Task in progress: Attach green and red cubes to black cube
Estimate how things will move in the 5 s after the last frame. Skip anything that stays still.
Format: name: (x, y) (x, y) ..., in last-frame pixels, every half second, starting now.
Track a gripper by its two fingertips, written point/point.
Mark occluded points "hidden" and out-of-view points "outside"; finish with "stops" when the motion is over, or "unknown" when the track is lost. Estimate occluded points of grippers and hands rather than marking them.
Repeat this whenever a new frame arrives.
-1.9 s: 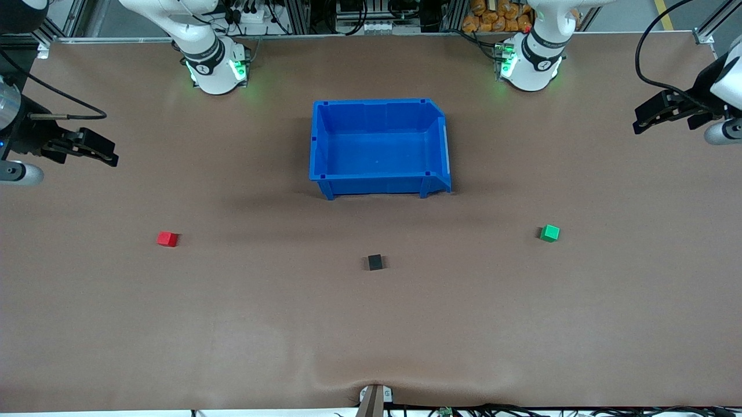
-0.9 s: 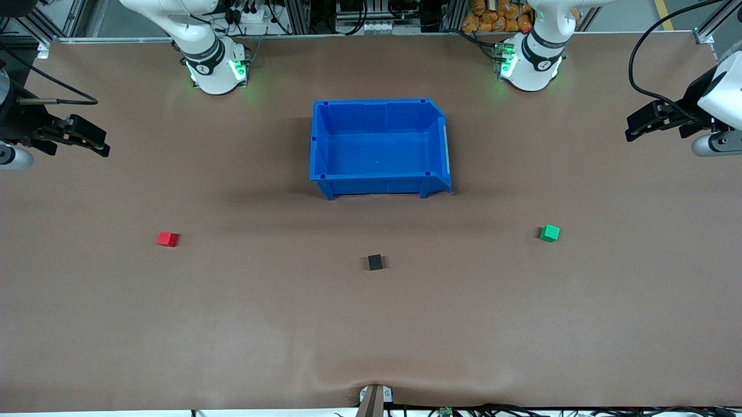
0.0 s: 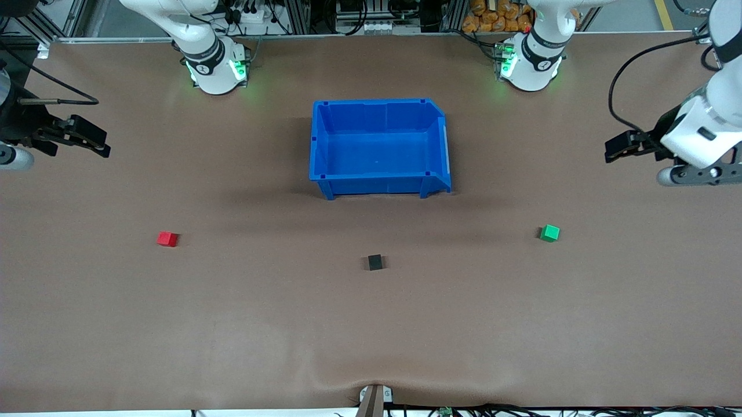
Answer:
green cube: (550, 233) (550, 233) (550, 233) (550, 233) (550, 233) (550, 233) (550, 233) (550, 234) (551, 235) (537, 240) (494, 245)
left gripper: (110, 154)/(107, 136) (110, 156)/(107, 137) (111, 158)/(108, 139) (112, 160)/(109, 142) (115, 165)/(112, 148) (118, 172)/(116, 157) (123, 179)/(119, 165) (125, 184)/(122, 172) (126, 191)/(124, 178) (130, 194)/(127, 183) (135, 201)/(133, 190)
right gripper: (605, 161)/(605, 145) (579, 177)/(578, 163) (563, 187)/(561, 174) (556, 202)/(553, 189) (552, 218)/(550, 204) (550, 229)/(548, 214) (548, 240)/(545, 222) (547, 241)/(543, 224) (548, 242)/(544, 227) (534, 247)/(529, 231) (494, 255)/(488, 238)

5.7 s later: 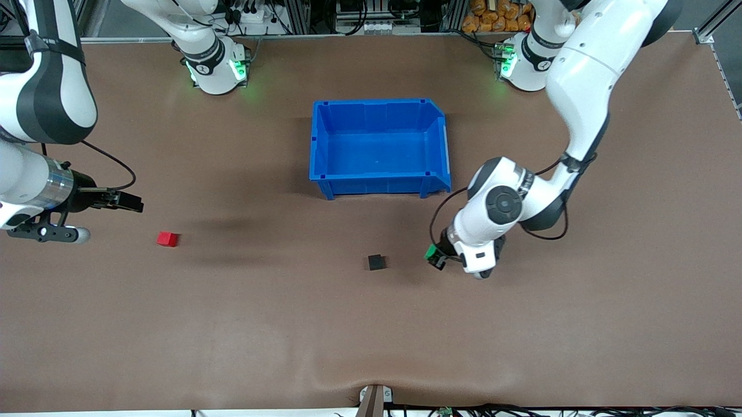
green cube: (434, 253) (408, 254) (394, 256) (388, 256) (385, 252) (384, 243) stops
black cube: (376, 263) (376, 263) (376, 263) (375, 259) (372, 254) (372, 243) stops
left gripper: (143, 211)/(140, 200) (150, 217)/(147, 208) (153, 221)/(151, 213) (156, 225)/(155, 218) (159, 227)/(157, 220) (164, 230)/(161, 223) (166, 235)/(163, 228) (167, 239)/(164, 232) (168, 243)/(166, 236) stops
right gripper: (439, 266)/(430, 248) (415, 269)/(408, 246) (404, 269)/(395, 247) (396, 268)/(389, 247) (391, 264)/(386, 243) (388, 256)/(384, 235) (388, 258)/(384, 234) (398, 264)/(395, 236) (419, 264)/(419, 234) (444, 258)/(447, 230) (477, 244)/(481, 222)

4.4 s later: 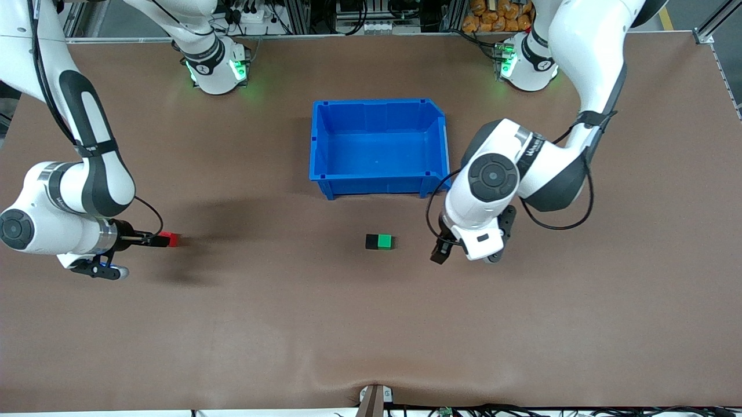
red cube: (168, 239) (168, 239) (168, 239) (168, 239) (168, 239) (168, 239) (168, 239) (168, 237) (173, 236) (180, 235) (193, 236)
left gripper: (169, 244)/(167, 237) (172, 247)/(169, 239) (174, 248)/(171, 238) (176, 249)/(172, 238) (176, 249)/(172, 237) (175, 249)/(172, 236) (173, 248)/(168, 234) (173, 247)/(167, 233) (177, 244)/(170, 231) (184, 243)/(176, 231) (196, 244)/(188, 231)
right gripper: (436, 261)/(438, 232) (472, 248)/(476, 225) (494, 232)/(495, 213) (515, 216)/(514, 201) (537, 196)/(534, 183) (572, 167)/(569, 151) (630, 141)/(630, 121) (614, 138)/(613, 116) (611, 132)/(609, 110) (610, 125)/(609, 103) (610, 125)/(609, 103)

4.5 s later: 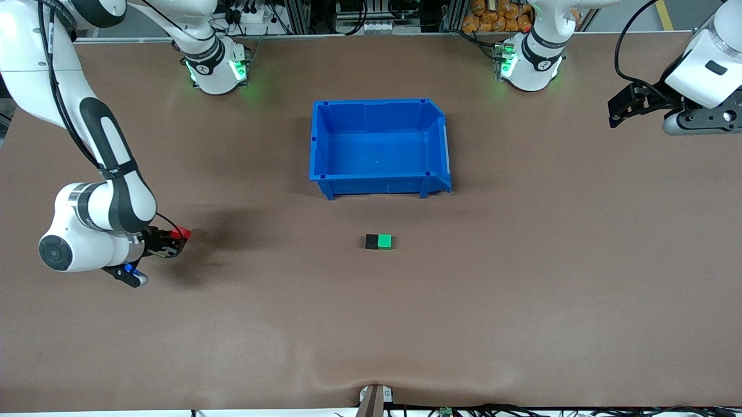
red cube: (181, 235) (194, 236) (206, 236) (219, 237) (230, 238) (239, 239) (247, 240) (257, 242) (268, 244) (278, 244) (290, 245)
left gripper: (184, 243)/(176, 231) (196, 245)/(188, 231) (208, 246)/(200, 231) (220, 247)/(212, 231) (229, 248)/(223, 232) (238, 250)/(232, 232) (246, 251)/(241, 232) (255, 252)/(251, 234) (265, 254)/(262, 236) (274, 256)/(272, 236) (285, 256)/(285, 237)

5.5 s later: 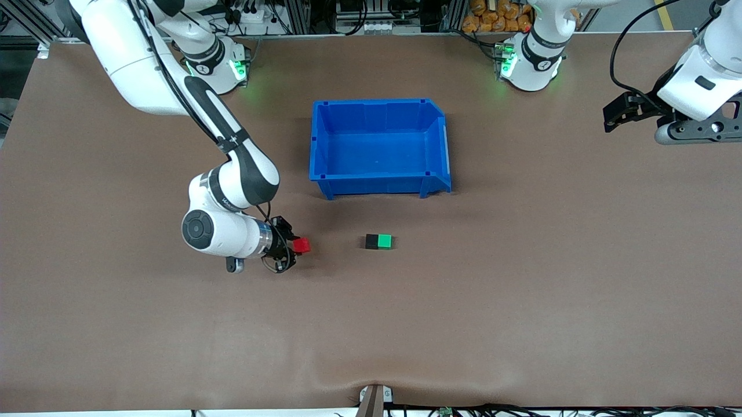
red cube: (300, 246) (310, 247) (321, 247) (334, 247) (341, 244) (348, 244) (355, 243) (359, 242) stops
left gripper: (296, 256)/(296, 236) (305, 257)/(305, 237) (316, 256)/(318, 237) (329, 256)/(330, 237) (336, 255)/(337, 235) (343, 253)/(345, 234) (349, 253)/(352, 233) (354, 252)/(355, 232) (357, 253)/(358, 231) (356, 259)/(358, 230) (355, 264)/(357, 229)

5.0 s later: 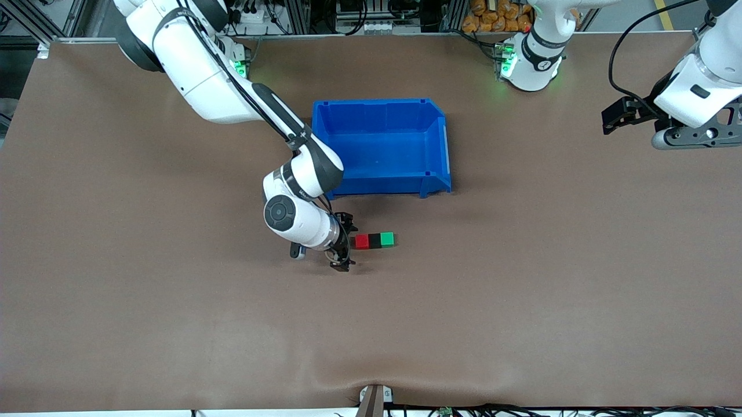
left gripper: (355, 264)/(357, 229) (350, 267)/(352, 233) (344, 271)/(348, 236) (340, 274)/(344, 238) (336, 277)/(339, 241) (329, 279)/(332, 244) (321, 281)/(322, 245) (313, 277)/(312, 240) (306, 275)/(304, 237) (298, 273)/(293, 235) (287, 269)/(279, 232)
right gripper: (604, 132)/(602, 112) (604, 133)/(601, 113) (603, 133)/(601, 113) (603, 133)/(600, 114) (602, 134)/(599, 115) (602, 137)/(599, 117) (602, 137)/(599, 117) (600, 140)/(598, 120) (597, 146)/(595, 127) (595, 152)/(593, 132) (596, 154)/(593, 134)

